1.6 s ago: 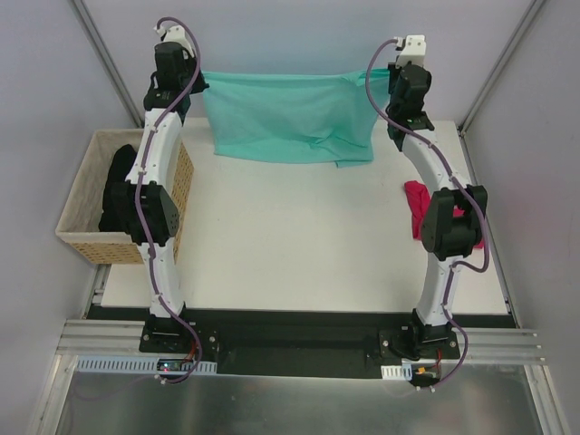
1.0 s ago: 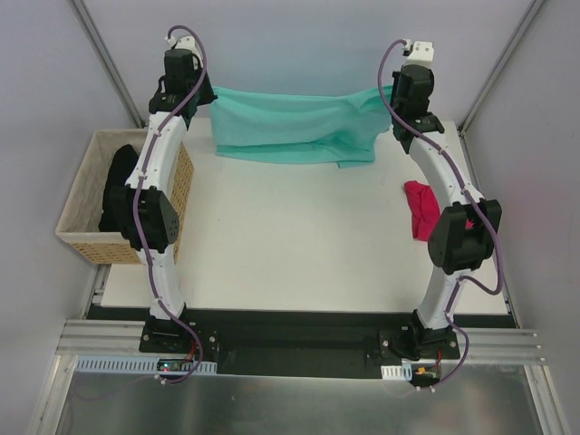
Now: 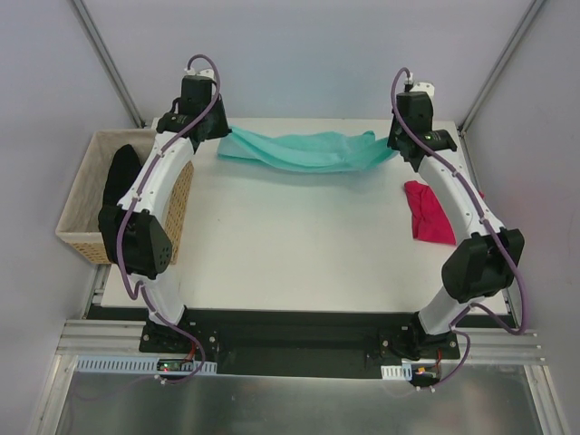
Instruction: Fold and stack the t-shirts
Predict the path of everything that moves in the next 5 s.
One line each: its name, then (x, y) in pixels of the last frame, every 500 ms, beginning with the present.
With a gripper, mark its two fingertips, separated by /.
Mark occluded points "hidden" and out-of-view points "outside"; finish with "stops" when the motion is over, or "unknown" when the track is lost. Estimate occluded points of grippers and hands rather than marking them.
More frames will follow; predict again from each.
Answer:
teal t-shirt: (306, 151) (305, 158) (304, 164) (303, 172) (303, 182) (303, 188) (303, 195) (302, 199) (301, 203) (300, 207) (299, 210)
robot's left gripper: (225, 128)/(225, 128) (221, 145)/(222, 145) (218, 155)/(219, 154) (220, 180)/(221, 180) (221, 192)/(222, 192) (219, 202)/(219, 202) (219, 224)/(220, 224) (220, 232)/(221, 232) (218, 239)/(219, 239) (216, 244)/(217, 244) (213, 248)/(214, 248)
robot's right gripper: (399, 138)/(399, 138) (396, 154)/(396, 154) (396, 163)/(396, 163) (391, 182)/(391, 182) (389, 192)/(389, 192) (385, 211)/(385, 211) (382, 225)/(382, 225) (382, 240)/(382, 240) (380, 248)/(380, 248) (375, 253)/(375, 253) (376, 261)/(376, 261)

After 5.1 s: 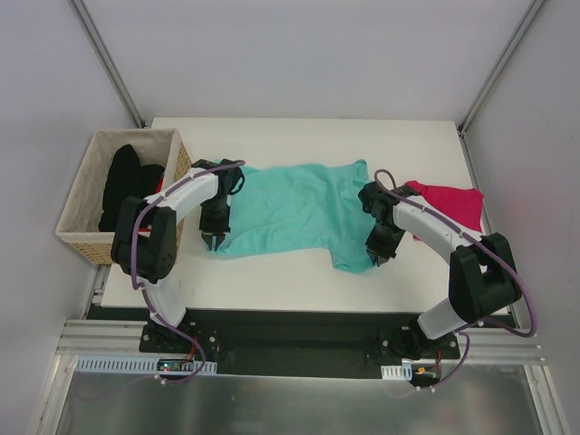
robot's left gripper: (210, 248)/(214, 249) (203, 240)/(222, 242) (214, 221)/(230, 222) (227, 219)/(227, 219) (237, 189)/(239, 189) (239, 164)/(242, 163) (242, 176)/(243, 175) (240, 182)/(242, 182) (239, 181)/(240, 181) (238, 185)/(239, 185) (237, 188)/(238, 188)
robot's right gripper: (375, 262)/(379, 264) (376, 247)/(392, 254) (372, 219)/(388, 226) (379, 202)/(379, 202) (381, 154)/(394, 158) (373, 153)/(389, 158) (363, 162)/(377, 167) (355, 165)/(365, 169) (366, 155)/(374, 159) (365, 155)/(370, 158) (364, 161)/(364, 162)

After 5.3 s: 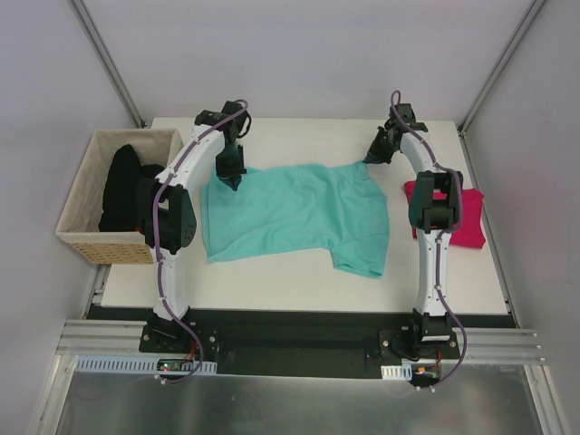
teal t-shirt: (298, 213) (307, 208) stops
robot's left gripper: (235, 188)/(236, 188) (235, 187)/(236, 187) (235, 188)/(236, 187) (230, 202)/(235, 202) (225, 232)/(232, 231) (223, 239)/(231, 238) (224, 242)/(232, 241) (221, 255)/(229, 254) (228, 258)/(233, 257) (226, 260)/(233, 259) (227, 264)/(230, 264)
robot's right gripper: (365, 162)/(365, 162) (378, 155)/(378, 155) (378, 150)/(389, 155) (393, 140)/(405, 146) (382, 192)/(393, 198) (386, 189)/(398, 195) (395, 173)/(408, 180) stops

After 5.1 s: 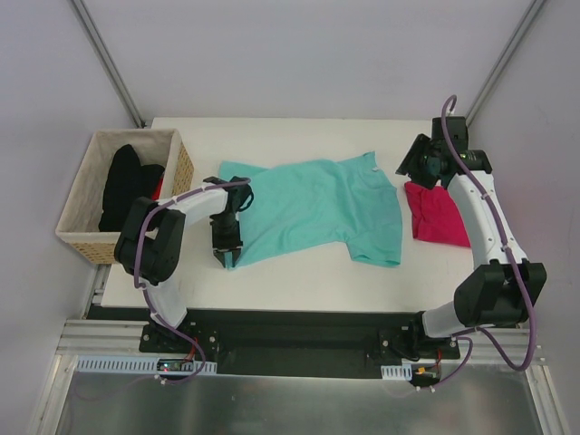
robot's left gripper: (225, 265)/(233, 265) (229, 268)/(238, 268) (236, 262)/(237, 262) (234, 255)/(235, 255) (233, 248)/(234, 248) (236, 241)/(236, 241) (234, 240)/(235, 240) (232, 242)/(233, 242) (229, 246)/(230, 246) (230, 241)/(231, 241) (232, 217)/(233, 217)
robot's right gripper: (398, 172)/(411, 180) (399, 172)/(413, 180) (400, 174)/(411, 180) (395, 231)/(402, 234) (392, 237)/(401, 241) (397, 239)/(412, 247) (396, 253)/(410, 261) (394, 256)/(404, 263) (394, 259)/(397, 261) (397, 257)/(397, 257) (405, 226)/(406, 226)

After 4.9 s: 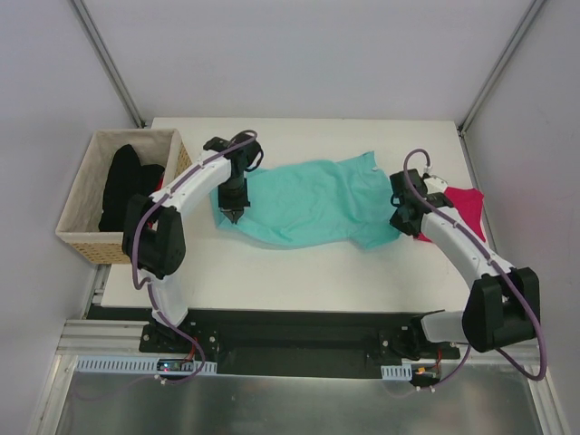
teal t-shirt: (310, 202) (314, 194) (309, 198) (308, 201) (306, 202) (303, 203) (299, 202) (297, 202) (295, 200) stops
robot's left gripper: (233, 222)/(234, 222) (224, 210)/(225, 210) (209, 220)/(209, 220) (203, 227)/(204, 227) (203, 228)/(204, 228) (206, 214)/(207, 214) (204, 199)/(205, 199) (202, 210)/(203, 210) (204, 212)/(205, 212) (201, 212)/(203, 211) (188, 213)/(212, 208)
robot's right gripper: (403, 228)/(403, 228) (413, 224)/(413, 224) (415, 217)/(415, 217) (416, 218)/(416, 218) (412, 212)/(412, 212) (399, 190)/(399, 190) (393, 182)/(394, 182) (389, 188)/(389, 188) (385, 181)/(385, 181) (380, 181)/(381, 181) (374, 166)/(385, 169)

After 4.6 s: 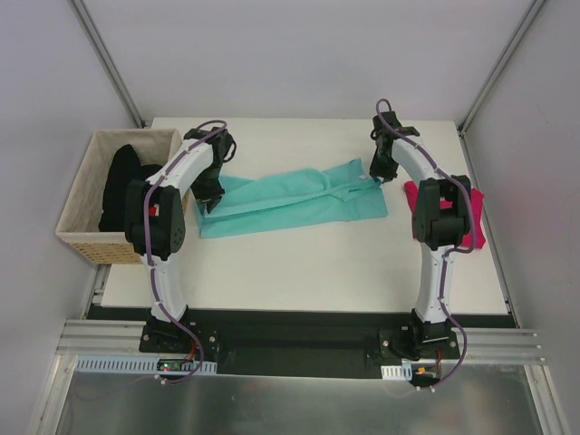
robot's left gripper: (198, 213)/(204, 212) (189, 209)/(213, 204) (198, 213)/(221, 208) (204, 218)/(227, 214) (202, 222)/(223, 218) (202, 223)/(218, 219) (208, 226)/(215, 224) (211, 226)/(211, 226) (208, 224)/(209, 224) (207, 206)/(208, 205) (203, 191)/(203, 190)
robot's right gripper: (377, 180)/(383, 181) (375, 160)/(386, 163) (368, 166)/(379, 169) (362, 173)/(373, 175) (366, 168)/(377, 170) stops

